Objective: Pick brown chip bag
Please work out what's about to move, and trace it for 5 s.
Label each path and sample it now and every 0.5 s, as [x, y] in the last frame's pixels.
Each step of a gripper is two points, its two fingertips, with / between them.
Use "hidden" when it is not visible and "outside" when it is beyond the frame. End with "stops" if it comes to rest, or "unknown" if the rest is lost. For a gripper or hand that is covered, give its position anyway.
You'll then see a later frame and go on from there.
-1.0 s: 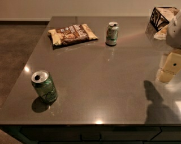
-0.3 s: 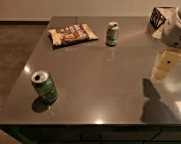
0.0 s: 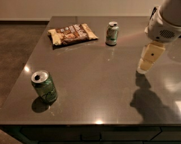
robot gripper: [141, 72]/[140, 64] [125, 59]/[124, 53] [111, 49]/[110, 42] [99, 43]/[99, 35] [87, 41]/[88, 32] [80, 43]/[81, 31] [76, 47]/[77, 33] [75, 47]/[77, 34] [75, 48]/[76, 34] [76, 42]/[76, 36] [78, 38]/[78, 35]

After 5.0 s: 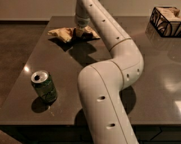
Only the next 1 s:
brown chip bag: [74, 34] [75, 28] [74, 24]
robot gripper: [78, 38]/[78, 35] [81, 30]/[81, 27] [83, 25]/[82, 22]

